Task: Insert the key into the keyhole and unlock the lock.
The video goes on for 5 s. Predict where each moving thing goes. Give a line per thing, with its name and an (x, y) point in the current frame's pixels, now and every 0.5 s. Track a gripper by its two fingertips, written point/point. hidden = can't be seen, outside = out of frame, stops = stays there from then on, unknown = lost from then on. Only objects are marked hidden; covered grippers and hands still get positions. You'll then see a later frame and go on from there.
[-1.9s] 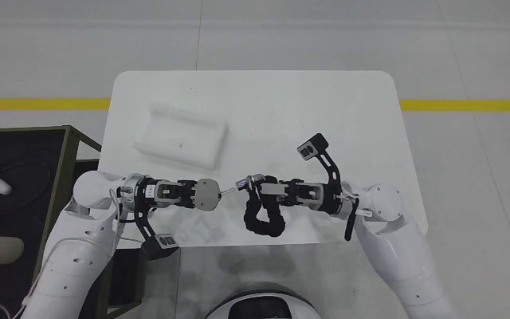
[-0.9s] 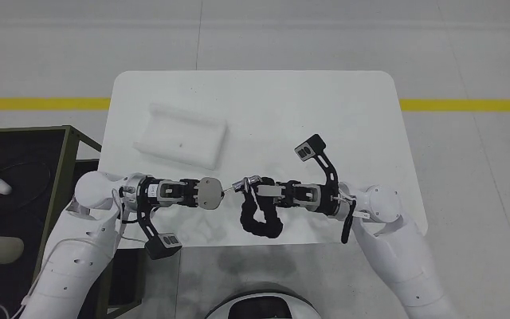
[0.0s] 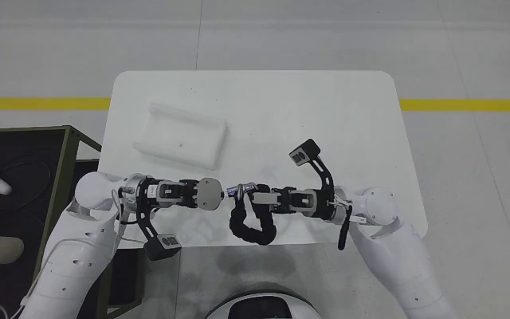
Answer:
silver key: (222, 194) (224, 186) (222, 183) (222, 184) (223, 185) (224, 182) (226, 179) (239, 166) (253, 153) stops
black chain lock: (253, 213) (256, 203) (259, 200) (260, 203) (257, 202) (255, 202) (257, 199) (270, 186) (283, 173) stops
robot's left gripper: (224, 196)/(224, 196) (206, 179)/(224, 188) (202, 178)/(222, 188) (220, 185)/(220, 185) (223, 185)/(223, 185) (225, 183)/(225, 183) (209, 170)/(222, 178) (184, 153)/(212, 175) (165, 111)/(197, 175) (183, 116)/(202, 181) (216, 138)/(210, 162)
robot's right gripper: (251, 200)/(250, 200) (256, 188)/(255, 188) (258, 184)/(258, 184) (259, 187)/(259, 187) (256, 186)/(256, 186) (253, 187)/(253, 187) (258, 180)/(258, 180) (270, 172)/(270, 172) (287, 155)/(286, 155) (289, 154)/(288, 154) (281, 153)/(281, 153)

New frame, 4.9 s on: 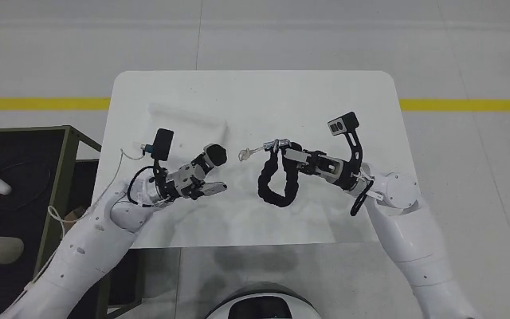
silver key: (251, 152) (249, 153) (242, 156) (241, 155) (241, 154) (239, 156) (236, 156) (231, 148) (235, 147) (233, 151) (231, 155)
black chain lock: (280, 172) (278, 172) (270, 175) (269, 175) (269, 176) (269, 177) (272, 176) (280, 170) stops
robot's left gripper: (222, 147)/(223, 188) (202, 128)/(167, 128) (230, 160)/(205, 160) (230, 160)/(230, 160) (233, 156)/(232, 156) (235, 158)/(235, 158) (235, 157)/(235, 157) (229, 150)/(229, 150) (235, 150)/(235, 150) (236, 140)/(236, 140) (229, 156)/(230, 157)
robot's right gripper: (283, 154)/(282, 154) (280, 154)/(280, 154) (273, 157)/(273, 157) (271, 158)/(271, 158) (271, 159)/(270, 159) (267, 165)/(267, 165) (273, 160)/(273, 160) (283, 154)/(282, 154) (285, 154)/(285, 154) (286, 153)/(285, 153) (288, 147)/(288, 147)

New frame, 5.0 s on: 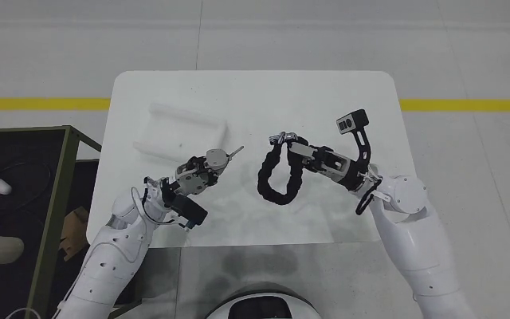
silver key: (231, 155) (231, 163) (232, 171) (233, 176) (234, 178) (234, 180) (235, 182) (236, 177) (242, 165) (241, 163) (237, 166)
black chain lock: (282, 167) (278, 172) (274, 182) (271, 190) (267, 191) (264, 192) (261, 194) (260, 192) (269, 180) (267, 180) (264, 183)
robot's left gripper: (229, 156)/(230, 157) (229, 168)/(229, 168) (231, 172)/(231, 172) (234, 180)/(234, 181) (232, 178)/(232, 178) (232, 180)/(232, 180) (235, 183)/(235, 183) (231, 183)/(239, 186) (174, 142)/(222, 173) (175, 124)/(204, 180) (195, 142)/(212, 189)
robot's right gripper: (288, 147)/(288, 147) (279, 157)/(279, 157) (277, 164)/(277, 164) (273, 172)/(273, 172) (268, 174)/(268, 174) (265, 176)/(265, 176) (261, 180)/(261, 180) (260, 180)/(260, 180) (272, 164)/(272, 164) (271, 163)/(270, 163) (268, 168)/(268, 168)

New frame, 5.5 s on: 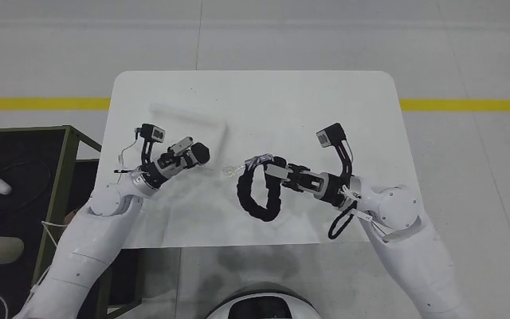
silver key: (234, 169) (230, 172) (226, 175) (225, 175) (228, 174) stops
black chain lock: (261, 187) (256, 188) (253, 191) (250, 194) (253, 191) (257, 191) (257, 189) stops
robot's left gripper: (207, 149)/(189, 139) (224, 170)/(185, 162) (227, 174)/(213, 172) (224, 175)/(223, 175) (226, 174)/(226, 174) (235, 177)/(235, 177) (237, 174)/(237, 175) (224, 154)/(227, 195) (224, 156)/(193, 168) (231, 165)/(199, 162) (224, 166)/(223, 166)
robot's right gripper: (264, 169)/(264, 169) (257, 170)/(257, 170) (255, 174)/(255, 174) (252, 178)/(252, 178) (255, 175)/(255, 175) (256, 173)/(256, 173) (256, 174)/(256, 174) (260, 167)/(260, 167) stops

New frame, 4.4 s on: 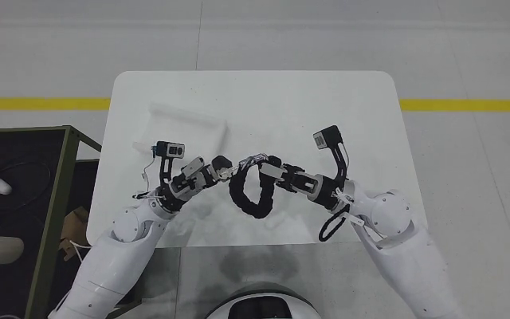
silver key: (230, 171) (231, 172) (232, 172) (234, 174) (238, 177) (240, 178) (237, 178) (237, 171) (237, 164) stops
black chain lock: (253, 185) (255, 186) (256, 186) (259, 186) (261, 186) (260, 185) (258, 184) (260, 180) (259, 176) stops
robot's left gripper: (230, 163)/(198, 161) (225, 165)/(220, 165) (230, 168)/(229, 168) (229, 166)/(229, 166) (241, 177)/(241, 179) (246, 178)/(246, 180) (214, 149)/(215, 178) (213, 149)/(216, 189) (218, 154)/(182, 148) (232, 171)/(214, 171) (232, 165)/(228, 166)
robot's right gripper: (259, 168)/(259, 168) (258, 167)/(258, 167) (259, 167)/(259, 167) (260, 167)/(260, 166) (262, 166)/(262, 166) (264, 166)/(264, 166) (265, 162)/(265, 162) (266, 160)/(266, 160) (269, 153)/(269, 153) stops

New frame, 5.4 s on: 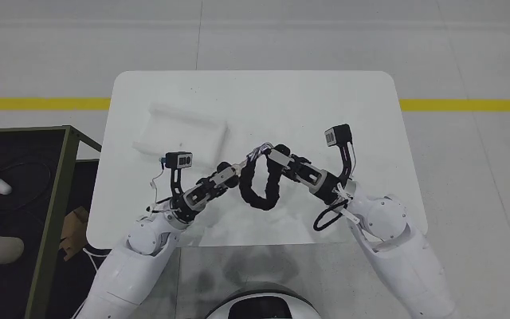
silver key: (240, 166) (239, 167) (240, 170) (243, 171) (242, 171) (240, 171) (240, 168) (245, 165) (255, 160) (262, 154) (259, 156)
robot's left gripper: (234, 168)/(234, 168) (236, 167)/(236, 167) (243, 176)/(243, 176) (248, 171)/(248, 172) (246, 167)/(247, 168) (240, 168)/(240, 168) (237, 164)/(237, 165) (183, 155)/(226, 187) (173, 156)/(212, 185) stops
robot's right gripper: (268, 154)/(268, 154) (265, 157)/(265, 157) (267, 154)/(267, 154) (267, 154)/(267, 155) (268, 154)/(268, 154) (266, 157)/(266, 157) (263, 159)/(263, 159) (287, 139)/(287, 139) (258, 169)/(259, 168) (276, 150)/(277, 150) (280, 147)/(300, 146)

